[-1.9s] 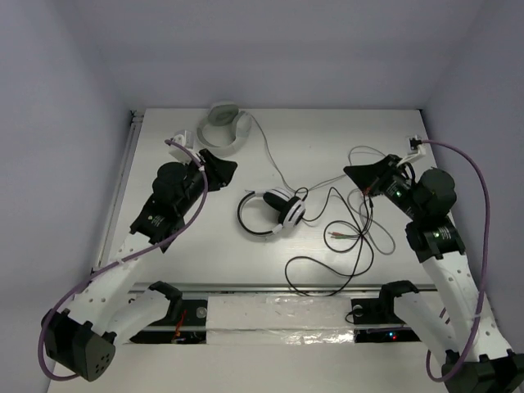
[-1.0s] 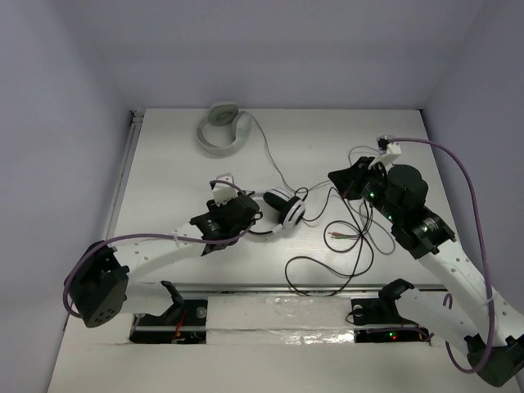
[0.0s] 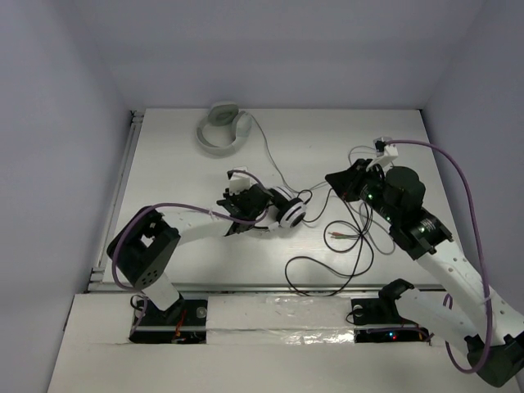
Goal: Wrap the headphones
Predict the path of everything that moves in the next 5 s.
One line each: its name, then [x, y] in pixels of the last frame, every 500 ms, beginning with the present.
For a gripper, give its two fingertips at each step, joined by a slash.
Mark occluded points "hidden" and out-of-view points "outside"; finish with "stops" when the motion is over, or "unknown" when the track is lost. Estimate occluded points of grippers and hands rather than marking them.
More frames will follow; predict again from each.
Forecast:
black and white headphones: [276, 209] [275, 209] [277, 208] [271, 187] [259, 155] [260, 141] [260, 127] [256, 114] [249, 93] [246, 81] [249, 93]
black headphone cable: [337, 242] [337, 242] [337, 242] [337, 240] [337, 235] [337, 234] [336, 232] [334, 229] [327, 227] [323, 225] [322, 226]
robot's left gripper: [235, 207]/[240, 206] [232, 212]/[245, 210] [241, 211]/[247, 210] [233, 199]/[236, 199] [217, 148]/[220, 148] [223, 125]/[226, 125] [220, 113]/[223, 113] [219, 101]/[221, 100] [209, 87]/[212, 86] [207, 68]/[209, 68] [213, 84]/[216, 83]
robot's right gripper: [325, 176]/[326, 176] [323, 175]/[324, 175] [323, 177]/[324, 177] [315, 179]/[315, 179] [303, 178]/[317, 168] [297, 188]/[312, 180] [302, 187]/[315, 184] [301, 186]/[317, 184] [300, 187]/[317, 185] [299, 197]/[314, 195] [296, 195]/[309, 194]

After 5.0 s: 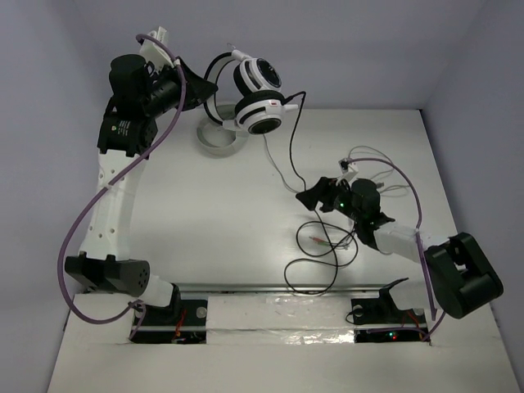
black and white headphones: [249, 93] [250, 89] [247, 85] [243, 112] [266, 137] [271, 164] [278, 186] [284, 197] [281, 189] [278, 173] [277, 153]
black headphone cable: [322, 226] [321, 224] [320, 225] [314, 230] [312, 243] [317, 248] [316, 244] [315, 238] [315, 236] [313, 232] [307, 225]
robot's left gripper: [214, 85]/[216, 85] [215, 80]/[217, 79] [210, 73]/[213, 72] [207, 118]/[209, 117] [226, 136]/[229, 135] [240, 157]/[243, 157] [250, 163]/[253, 164] [263, 171]/[265, 172] [262, 163]/[264, 164] [260, 150]/[262, 151] [255, 133]/[257, 134]
robot's right gripper: [296, 195]/[309, 193] [292, 192]/[305, 190] [292, 193]/[292, 193] [300, 184]/[300, 184] [274, 211]/[274, 211] [296, 194]/[296, 194] [310, 182]/[310, 182] [322, 170]/[322, 170] [322, 173]/[322, 173] [300, 176]/[303, 175] [285, 192]/[291, 189]

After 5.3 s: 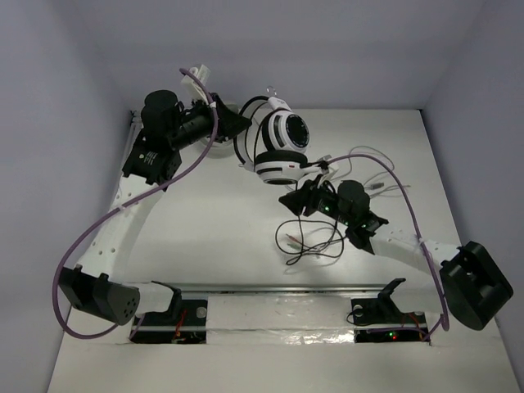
black and white headphones: [276, 142] [268, 114] [256, 96] [249, 128] [269, 176] [269, 181] [269, 185] [269, 185] [268, 180] [269, 186] [270, 191]
black headphone cable: [304, 221] [297, 219] [287, 218] [286, 231] [298, 238] [297, 237] [296, 235] stops
robot's left gripper: [248, 119]/[250, 120] [232, 99]/[234, 98] [210, 84]/[213, 83] [203, 131]/[206, 130] [234, 166]/[237, 166] [239, 186]/[242, 187] [250, 179]/[253, 180] [240, 160]/[243, 161] [236, 157]/[239, 158] [238, 163]/[240, 164] [239, 180]/[242, 180]
robot's right gripper: [279, 199]/[285, 195] [271, 207]/[276, 205] [252, 234]/[256, 229] [260, 236]/[260, 236] [279, 194]/[279, 194] [300, 183]/[300, 183] [310, 187]/[310, 187] [306, 184]/[307, 183] [304, 168]/[315, 166] [310, 173]/[329, 171] [318, 194]/[322, 193]

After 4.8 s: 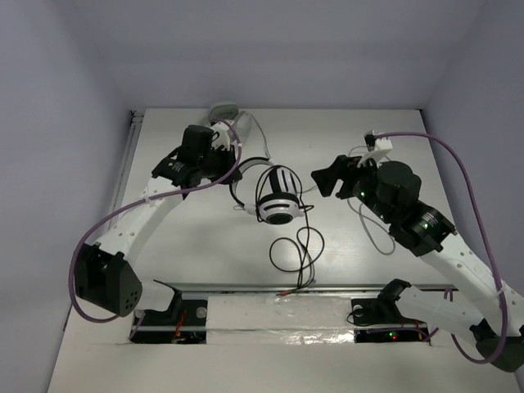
black and white headphones: [269, 192] [271, 190] [271, 188] [270, 192] [271, 160] [275, 147] [279, 134] [269, 131] [255, 135] [255, 167] [266, 201]
black headphone cable: [295, 233] [295, 233] [295, 231] [299, 223] [295, 223] [291, 218] [286, 214] [280, 213] [273, 214] [279, 224] [290, 234]
robot's left gripper: [239, 175]/[242, 176] [239, 175]/[242, 175] [240, 173]/[242, 174] [240, 176]/[243, 176] [240, 143]/[243, 143] [248, 131]/[250, 130] [246, 135]/[248, 134] [233, 120]/[235, 119] [203, 122]/[206, 120] [217, 158]/[220, 158] [234, 185]/[237, 186]
robot's right gripper: [314, 171]/[332, 168] [307, 213]/[318, 208] [305, 213]/[305, 213] [330, 179]/[330, 179] [313, 209]/[313, 209] [293, 208]/[293, 208] [268, 218]/[271, 217] [244, 248]/[249, 244] [241, 287]/[241, 287] [261, 232]/[261, 232] [293, 207]/[293, 207]

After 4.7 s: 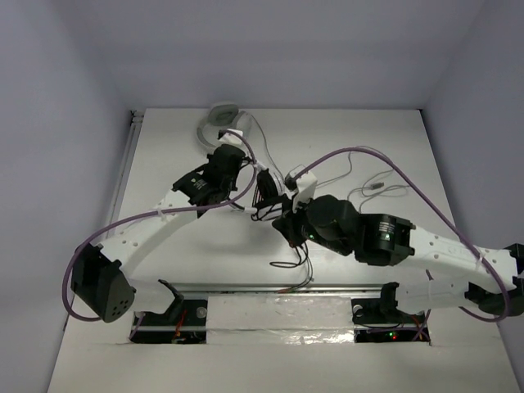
black and white headphones: [260, 190] [270, 209] [278, 215] [275, 197] [277, 190] [278, 174] [277, 155] [275, 136] [274, 121] [273, 112] [273, 110]
black headphone cable: [284, 233] [295, 234] [298, 233] [295, 224] [291, 219] [287, 204] [284, 188] [282, 177] [281, 171] stops
robot's left gripper: [223, 175]/[226, 175] [238, 188]/[241, 189] [251, 185]/[253, 187] [248, 169]/[250, 170] [252, 163]/[254, 164] [254, 142]/[256, 143] [253, 125]/[255, 126] [251, 107]/[253, 107] [245, 96]/[247, 97] [242, 91]/[245, 91] [238, 90]/[240, 90]
robot's right gripper: [272, 221]/[272, 221] [305, 198]/[305, 198] [314, 183]/[314, 183] [317, 187]/[317, 187] [306, 189]/[307, 188] [287, 193]/[292, 192] [277, 200]/[283, 198] [270, 210]/[281, 205] [267, 226]/[277, 218] [281, 229]/[281, 229] [286, 206]/[300, 200]

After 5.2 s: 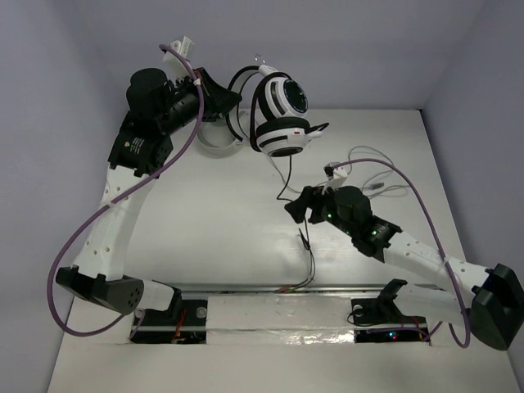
black and white headphones: [273, 112] [271, 110] [262, 93] [241, 98] [248, 140] [261, 190] [271, 216] [269, 204] [269, 203] [273, 210] [278, 196]
black headphone cable: [282, 170] [282, 168] [274, 165] [264, 176] [275, 197] [295, 211] [303, 218] [295, 218] [297, 215] [296, 214] [291, 214]
robot's left gripper: [238, 95]/[240, 94] [235, 93]/[238, 93] [216, 85]/[219, 84] [195, 103]/[197, 102] [211, 142]/[214, 142] [238, 181]/[241, 182] [242, 193]/[245, 194] [236, 175]/[239, 176] [243, 176]/[246, 177] [248, 186]/[250, 187] [254, 176]/[256, 177]
robot's right gripper: [286, 204]/[303, 201] [283, 224]/[295, 221] [281, 233]/[281, 233] [272, 252]/[272, 252] [283, 223]/[283, 223] [300, 188]/[300, 188] [319, 174]/[319, 174] [314, 188]/[314, 188] [318, 171]/[318, 171] [315, 157]/[315, 157] [302, 184]/[302, 184]

